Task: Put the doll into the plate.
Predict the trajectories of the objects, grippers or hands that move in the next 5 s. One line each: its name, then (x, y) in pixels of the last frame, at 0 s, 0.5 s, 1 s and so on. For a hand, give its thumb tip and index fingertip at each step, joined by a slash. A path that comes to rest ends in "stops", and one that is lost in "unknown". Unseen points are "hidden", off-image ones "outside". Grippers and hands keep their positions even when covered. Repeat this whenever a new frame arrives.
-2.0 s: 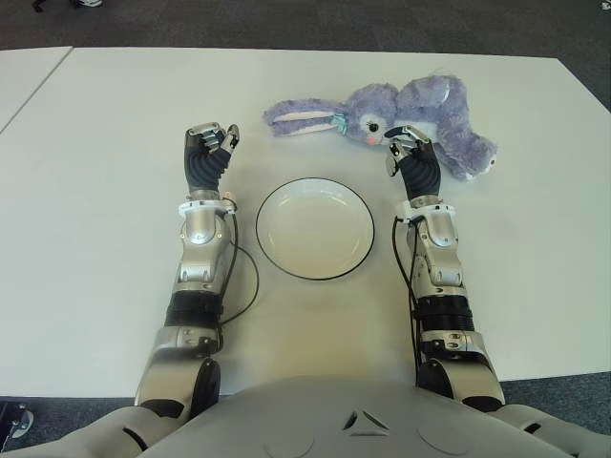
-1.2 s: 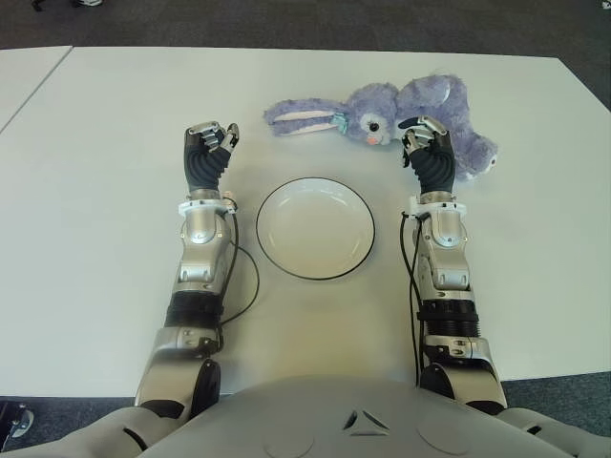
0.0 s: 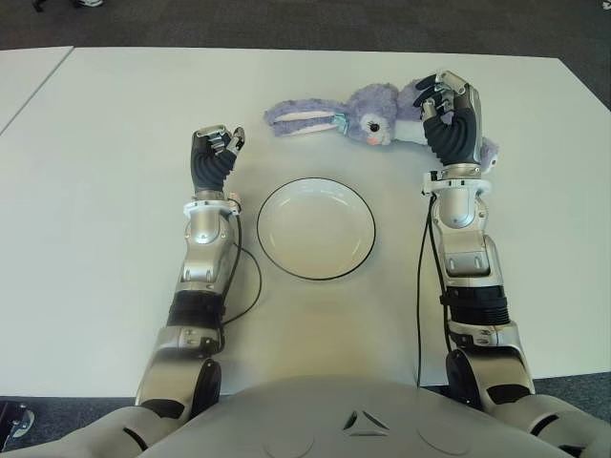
right robot hand: (427, 107)/(415, 87) (424, 102)/(418, 73) (422, 97)/(421, 58) (421, 94)/(422, 51) (425, 98)/(420, 66) (423, 101)/(419, 74) (421, 103)/(418, 78) (420, 105)/(421, 83) (416, 112)/(424, 89) (411, 115)/(422, 94) (409, 118)/(419, 97)

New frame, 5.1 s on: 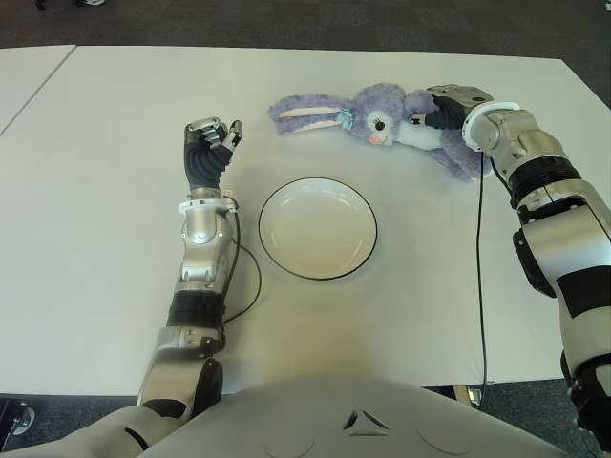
purple plush rabbit doll: (401, 123) (401, 124) (400, 125) (403, 128) (406, 130) (411, 127) (415, 110) (417, 99) (411, 89) (387, 83) (360, 98)
right robot hand: (409, 118)/(419, 97) (409, 121)/(418, 99) (409, 125)/(417, 102) (414, 129)/(417, 105) (421, 129)/(423, 104) (426, 126)/(428, 103) (434, 118)/(439, 98) (438, 112)/(446, 94) (432, 99)/(440, 80) (423, 89)/(429, 64) (406, 92)/(405, 59)

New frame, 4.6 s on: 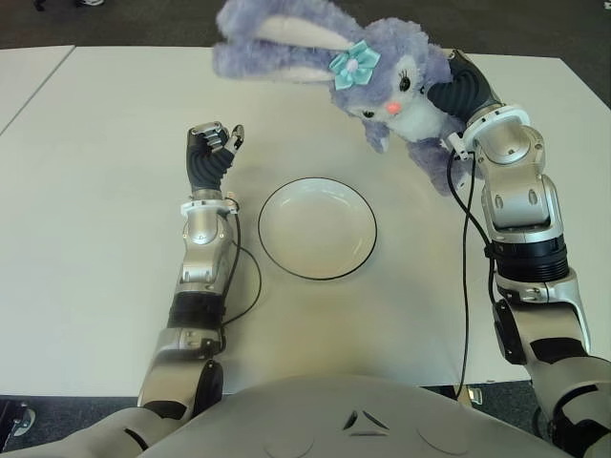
purple plush rabbit doll: (380, 86) (356, 101) (331, 119) (310, 154) (299, 181) (296, 195) (296, 212) (301, 224) (307, 231) (305, 235) (303, 239)
right robot hand: (421, 92)/(427, 65) (402, 92)/(400, 57) (381, 97)/(371, 56) (356, 123)/(339, 82) (339, 144)/(321, 103) (335, 157)/(315, 117) (332, 172)/(310, 134) (331, 185)/(308, 150) (333, 196)/(307, 165) (332, 199)/(303, 163) (330, 202)/(299, 161)

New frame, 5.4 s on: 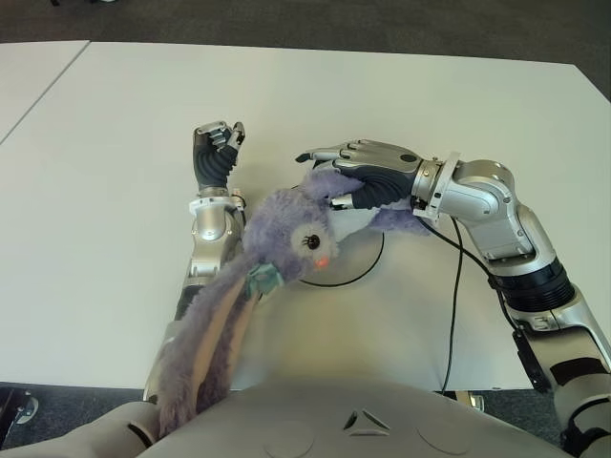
purple plush rabbit doll: (302, 242) (309, 238) (321, 229) (336, 220) stops
white plate with dark rim: (325, 235) (331, 235) (338, 234) stops
right robot hand: (329, 204)/(296, 159) (339, 195)/(303, 161) (352, 177)/(318, 150) (372, 145)/(340, 125) (398, 93)/(367, 86) (413, 64)/(374, 56) (433, 43)/(389, 37) (450, 45)/(415, 20) (472, 43)/(455, 6) (496, 62)/(488, 26) (511, 85)/(509, 55)

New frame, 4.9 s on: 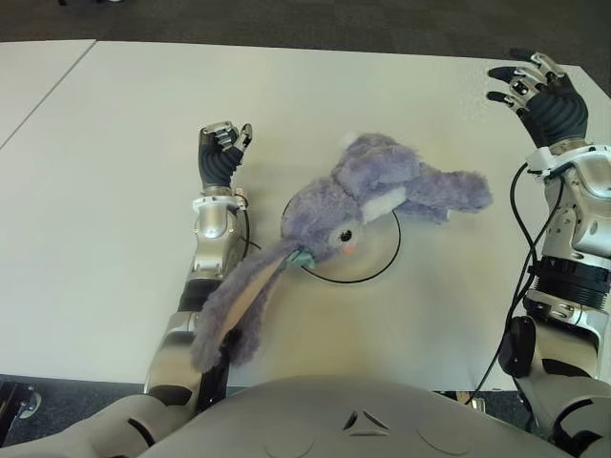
right robot hand: (512, 83)/(509, 52) (509, 101)/(507, 75) (503, 132)/(502, 111) (478, 145)/(481, 126) (464, 148)/(464, 130) (455, 150)/(453, 133) (450, 150)/(445, 134) (446, 151)/(440, 135) (442, 154)/(434, 140) (439, 157)/(430, 143) (437, 160)/(427, 145)

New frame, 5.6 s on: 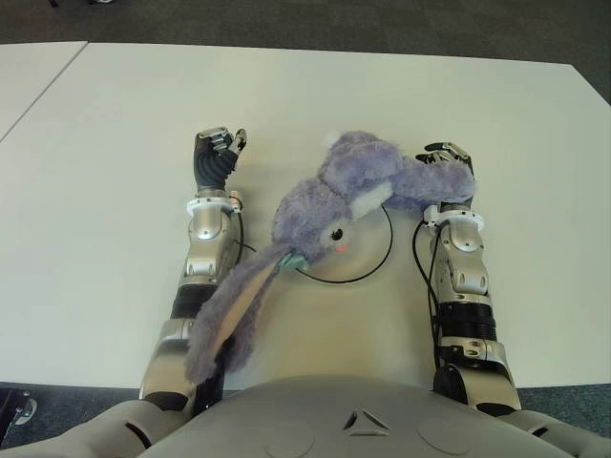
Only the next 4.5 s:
right robot hand: (434, 163)/(424, 148) (433, 165)/(422, 148) (430, 169)/(417, 148) (429, 169)/(417, 148) (429, 170)/(416, 148) (428, 170)/(415, 148) stops

